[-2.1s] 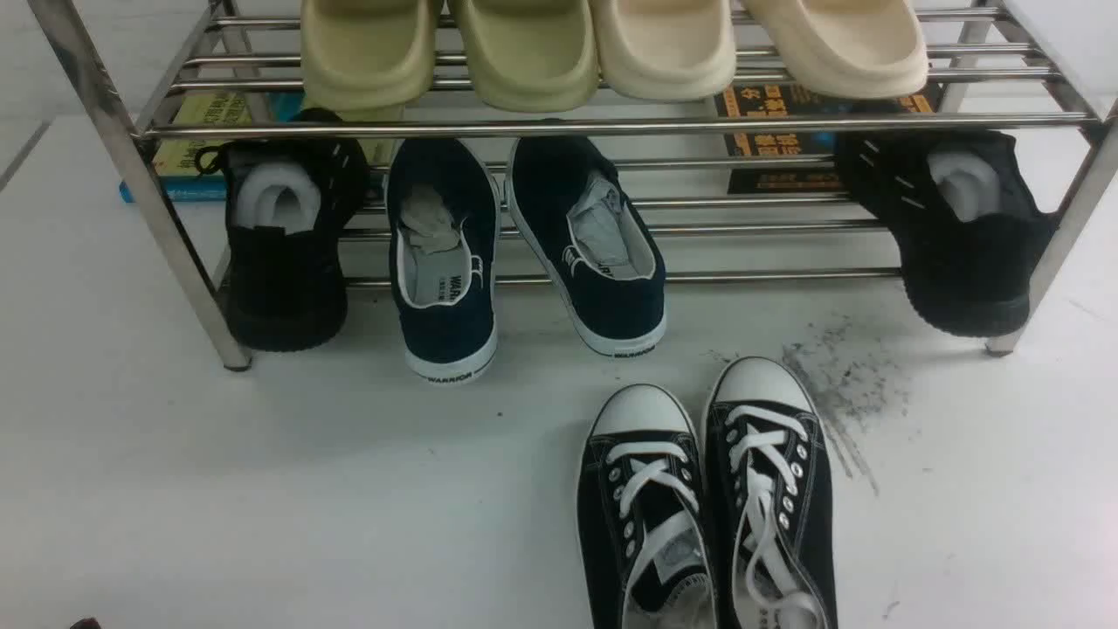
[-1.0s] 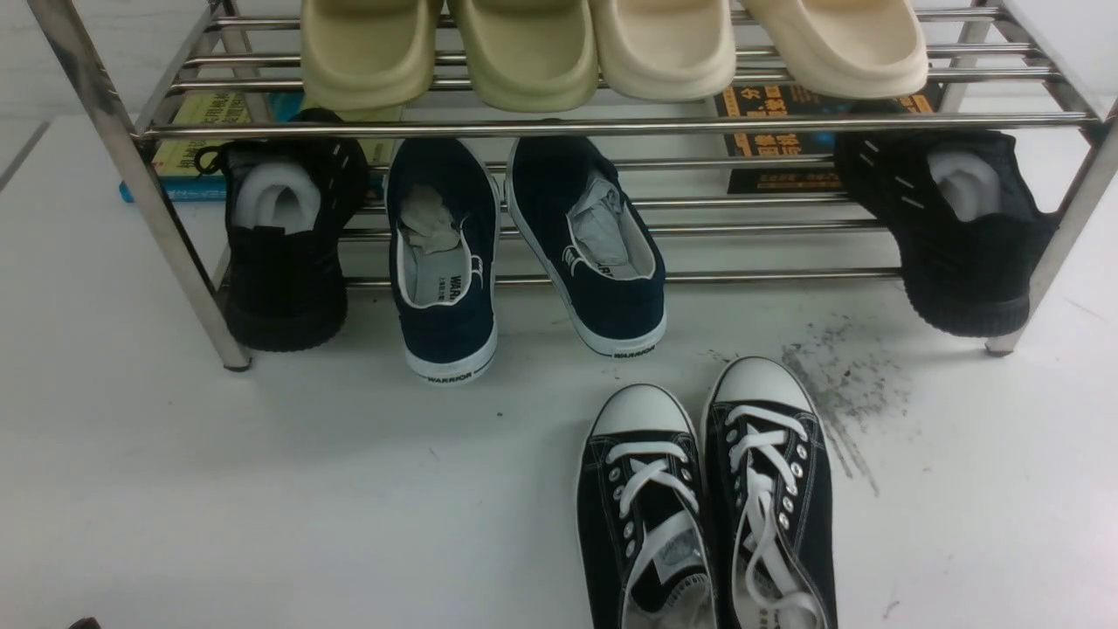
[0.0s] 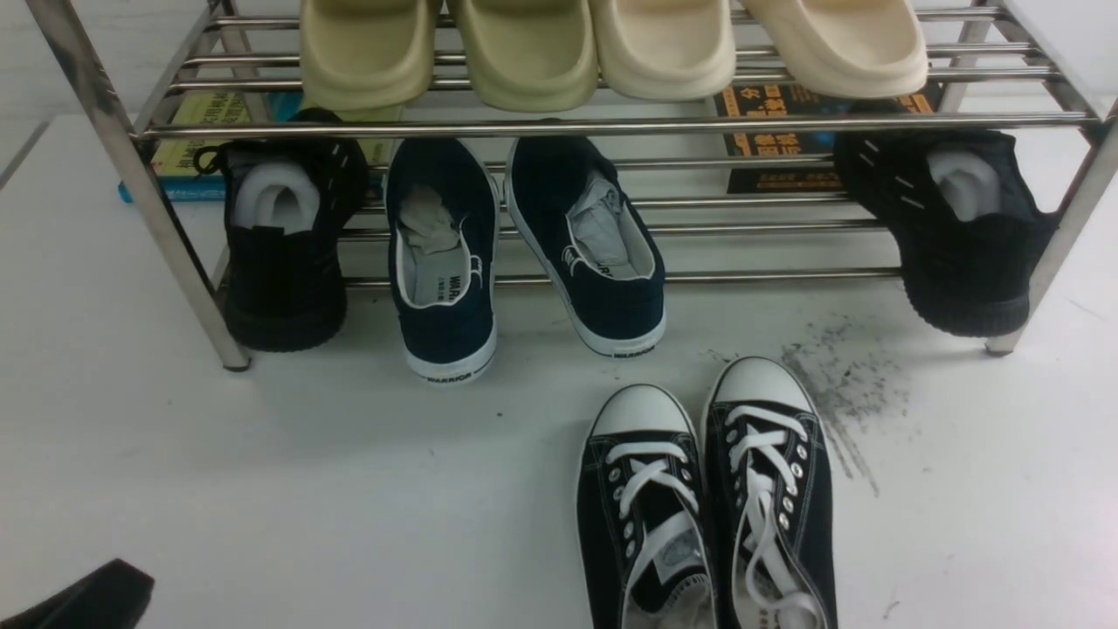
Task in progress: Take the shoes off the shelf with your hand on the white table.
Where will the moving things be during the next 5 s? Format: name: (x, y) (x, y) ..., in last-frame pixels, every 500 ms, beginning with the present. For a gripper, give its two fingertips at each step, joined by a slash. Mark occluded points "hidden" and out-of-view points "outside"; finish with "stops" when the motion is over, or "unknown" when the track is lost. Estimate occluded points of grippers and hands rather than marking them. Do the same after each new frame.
navy slip-on shoe: (589, 245) (589, 245) (589, 245) (589, 245) (599, 247) (648, 262) (697, 276) (625, 353) (464, 485) (304, 553) (312, 524)
robot's left gripper: (125, 593)/(128, 583) (66, 473)/(70, 470) (428, 324)/(439, 320) (535, 258)/(593, 238) (551, 259)/(607, 242) (561, 265)/(610, 253) (632, 286)/(638, 285) (635, 316)/(642, 317) (402, 441)/(411, 443) outside (238, 587)/(245, 586)

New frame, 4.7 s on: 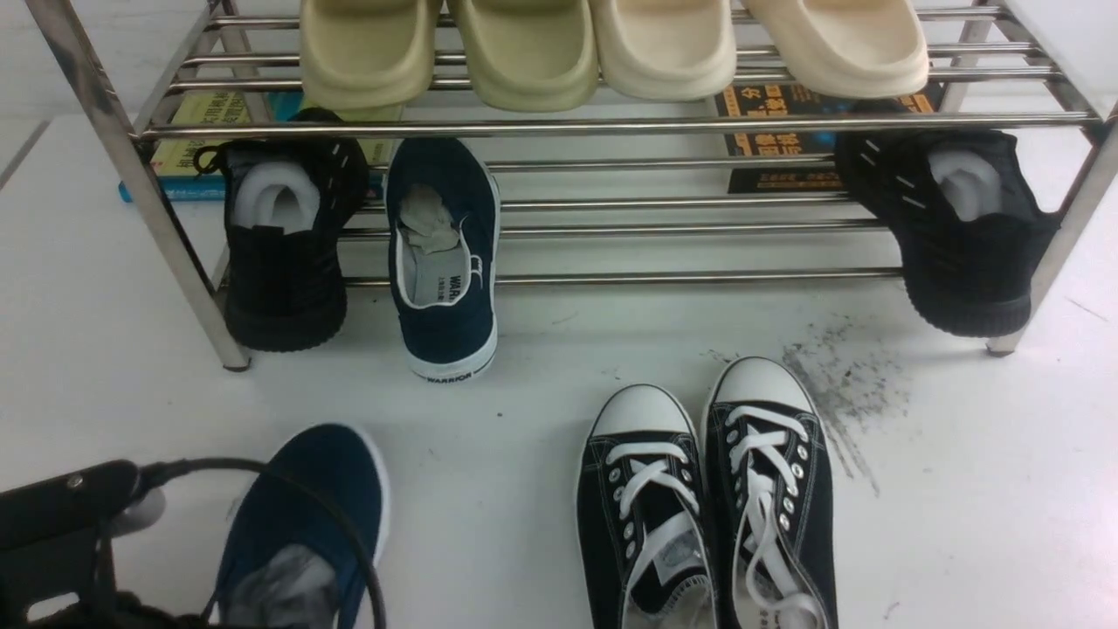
navy slip-on shoe: (299, 556) (321, 503) (362, 519) (391, 531) (371, 530) (357, 530) stops
robot's left gripper: outside (233, 598)/(241, 596) outside (350, 617)/(356, 615) (302, 616)/(309, 614) (283, 618)/(302, 611) (242, 561)/(314, 531) (197, 370)/(197, 369) (342, 351)/(356, 345) (379, 283)/(432, 271) (419, 297)/(423, 296)

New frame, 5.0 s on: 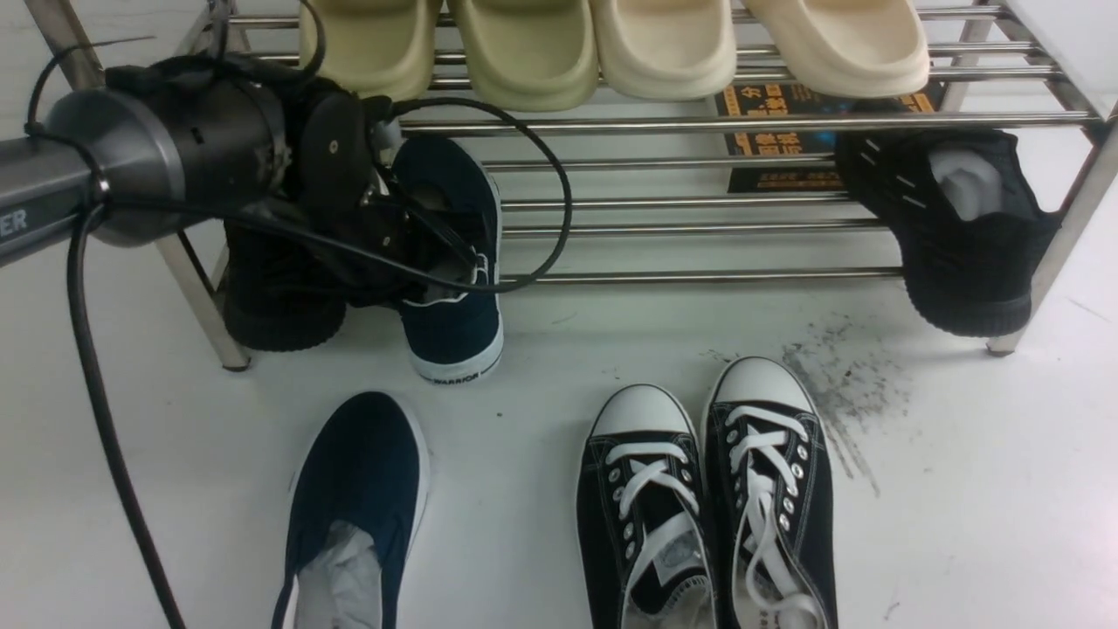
navy slip-on shoe: (447, 259) (463, 362) (477, 452) (489, 485) (497, 507) stops
robot's left gripper: (419, 297)/(423, 296) (452, 337)/(456, 337) (414, 489)/(418, 488) (436, 532)/(441, 531) (441, 553)/(460, 548) (407, 504)/(453, 498) (144, 588)/(144, 588) (237, 623)/(238, 623) outside (235, 592)/(240, 593) (30, 623)/(38, 621)

